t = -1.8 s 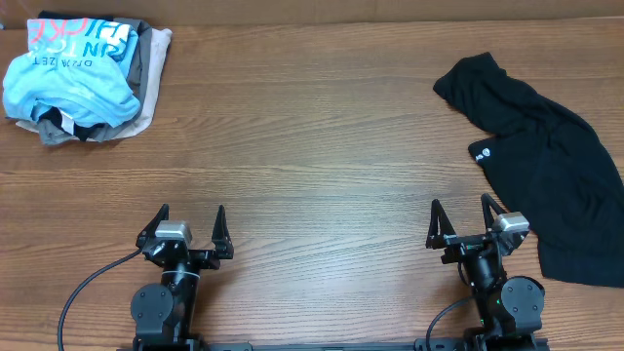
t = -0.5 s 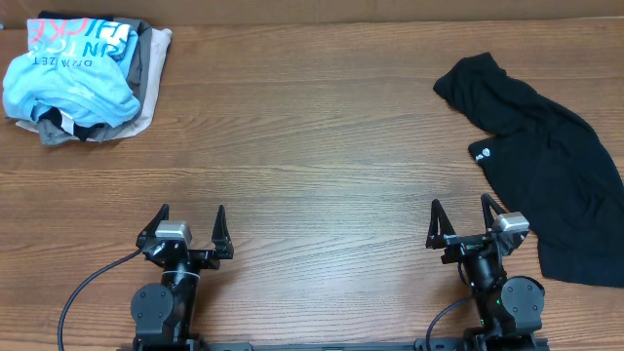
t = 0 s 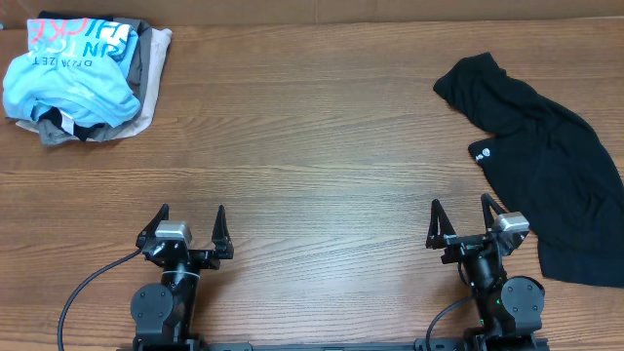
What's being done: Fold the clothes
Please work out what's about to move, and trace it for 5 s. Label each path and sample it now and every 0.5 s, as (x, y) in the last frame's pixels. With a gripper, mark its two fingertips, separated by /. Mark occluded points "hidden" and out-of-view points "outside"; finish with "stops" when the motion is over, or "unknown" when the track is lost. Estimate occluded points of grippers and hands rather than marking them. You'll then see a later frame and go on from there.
robot's left gripper: (169, 207)/(220, 207) (169, 207)/(220, 207) (169, 207)/(220, 207) (169, 207)/(220, 207) (169, 207)/(220, 207) (169, 207)/(220, 207) (169, 207)/(220, 207) (163, 201)/(217, 202) (177, 158)/(230, 165) (187, 141)/(236, 148) (207, 146)/(250, 149)
robot's right gripper: (436, 201)/(484, 196) (436, 201)/(484, 196) (436, 201)/(484, 196) (436, 201)/(484, 196) (437, 200)/(485, 196) (442, 196)/(491, 191) (447, 194)/(499, 187) (459, 194)/(517, 186) (464, 172)/(525, 165) (415, 155)/(462, 150) (437, 158)/(479, 171)

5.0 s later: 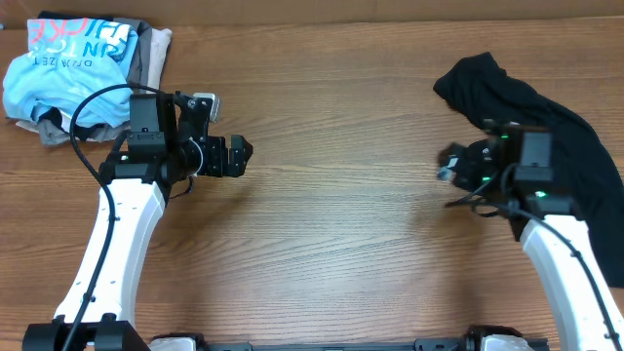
black t-shirt: (549, 166) (549, 166) (549, 166) (549, 166) (521, 172) (470, 184) (418, 196) (436, 188) (472, 209) (477, 222) (467, 222)
robot's left gripper: (207, 146)/(250, 149) (207, 142)/(250, 145) (204, 141)/(248, 144) (202, 141)/(246, 144) (198, 123)/(242, 125) (188, 117)/(235, 118) (186, 113)/(233, 115) (233, 87)/(280, 98) (304, 91)/(346, 112) (362, 70)/(400, 95) (380, 109)/(409, 139)
robot's right gripper: (437, 158)/(479, 171) (479, 154)/(513, 171) (460, 158)/(488, 167) (483, 157)/(485, 158) (435, 164)/(435, 164) (313, 219)/(313, 219) (309, 275)/(309, 275) (493, 191)/(493, 191) (600, 199)/(600, 199) (591, 214)/(591, 214) (553, 198)/(553, 198)

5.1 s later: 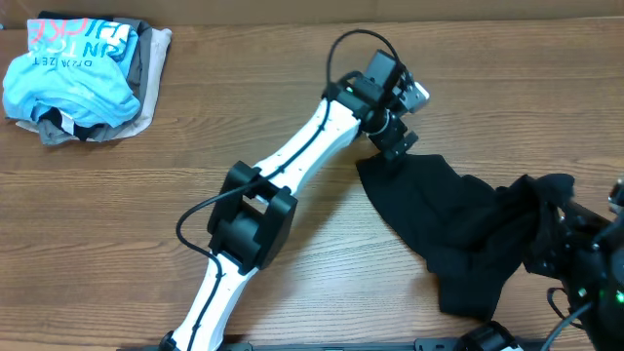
black t-shirt: (465, 221) (463, 221) (445, 199) (417, 162) (387, 128) (373, 113) (381, 73) (362, 80) (356, 109) (376, 125) (372, 164)
robot's left gripper: (382, 114)/(409, 145) (383, 135)/(404, 164) (395, 156)/(397, 159) (375, 95)/(375, 95) (226, 17)/(226, 17) (185, 30)/(185, 30) outside (151, 21)/(151, 21) outside (222, 33)/(222, 33) (229, 111)/(229, 111)
robot's right gripper: (547, 195)/(547, 195) (541, 192)/(541, 192) (541, 192)/(541, 192) (541, 190)/(541, 191) (560, 156)/(561, 156) (523, 111)/(523, 111) (597, 23)/(598, 23) (561, 64)/(561, 64) (538, 65)/(538, 65) (576, 91)/(576, 91) (503, 154)/(503, 154)

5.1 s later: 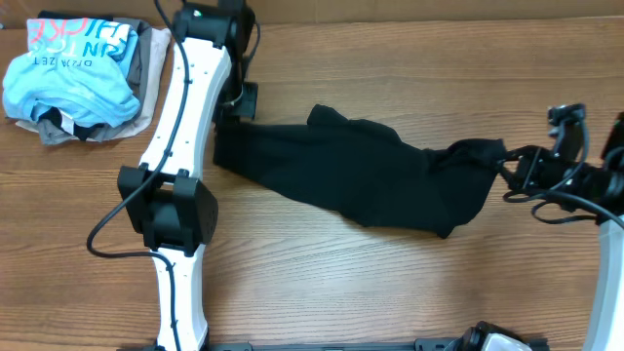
black t-shirt: (371, 173) (353, 176) (351, 178) (351, 178) (351, 178) (353, 174) (359, 151) (358, 125) (358, 120) stops
robot's left gripper: (229, 127)/(230, 127) (214, 157)/(216, 157) (198, 206)/(219, 207) (211, 133)/(243, 134) (282, 92)/(316, 102) (304, 118)/(328, 126) (341, 37)/(341, 37) (297, 48)/(337, 68) (233, 90)/(274, 99) (248, 117)/(280, 124) (268, 120)/(270, 121)
robot's right gripper: (491, 163)/(491, 163) (461, 180)/(461, 180) (466, 185)/(466, 185) (466, 180)/(466, 180) (467, 175)/(467, 175) (467, 175)/(467, 175) (467, 173)/(468, 173) stops

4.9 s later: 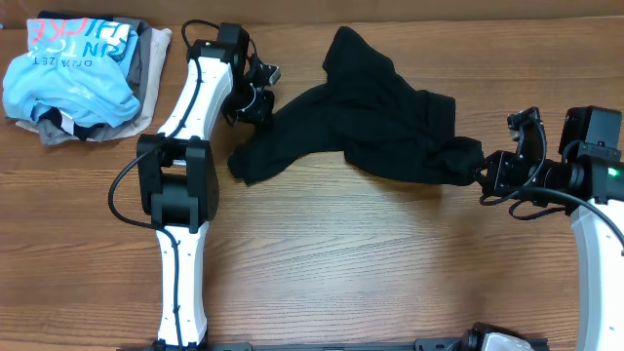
black t-shirt: (358, 120) (357, 118) (365, 97) (400, 72) (356, 137) (391, 73) (405, 8) (375, 81) (366, 94) (359, 134) (356, 152)
robot's left gripper: (265, 120)/(271, 122) (268, 93)/(268, 93) (243, 57)/(243, 57) outside outside outside outside (196, 54)/(197, 54) (214, 111)/(215, 111) (208, 164)/(208, 164) (200, 224)/(223, 224)
robot's right gripper: (471, 172)/(471, 172) (471, 170)/(472, 170) (483, 154)/(483, 154) outside outside outside outside (532, 68)/(532, 68) (532, 113)/(532, 114) (501, 198)/(501, 198) (487, 219)/(487, 220)

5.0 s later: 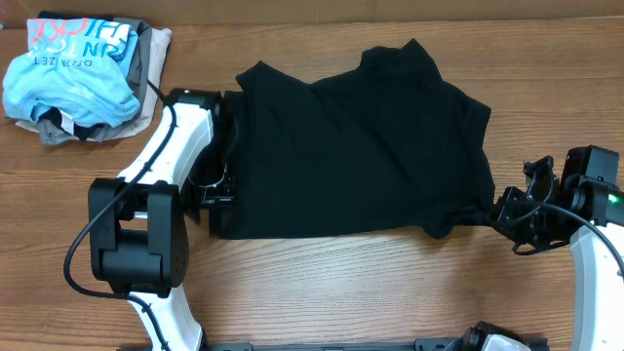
robot's left gripper: (200, 224)/(223, 224) (214, 196)/(235, 197) (232, 198)/(243, 198) (237, 203)/(237, 203) (230, 184)/(241, 185) (227, 194)/(249, 195) (237, 196)/(239, 196) (234, 197)/(236, 197) (234, 191)/(235, 191) (225, 205)/(225, 205) (179, 200)/(179, 200)
robot's right gripper: (487, 219)/(487, 220) (489, 211)/(489, 211) (489, 207)/(491, 208) (489, 207)/(491, 208) (490, 207)/(491, 208) (490, 206)/(492, 207) (490, 206)/(491, 207) (491, 203)/(492, 204) (491, 203)/(492, 204) (501, 206)/(501, 206) (520, 222)/(520, 222)

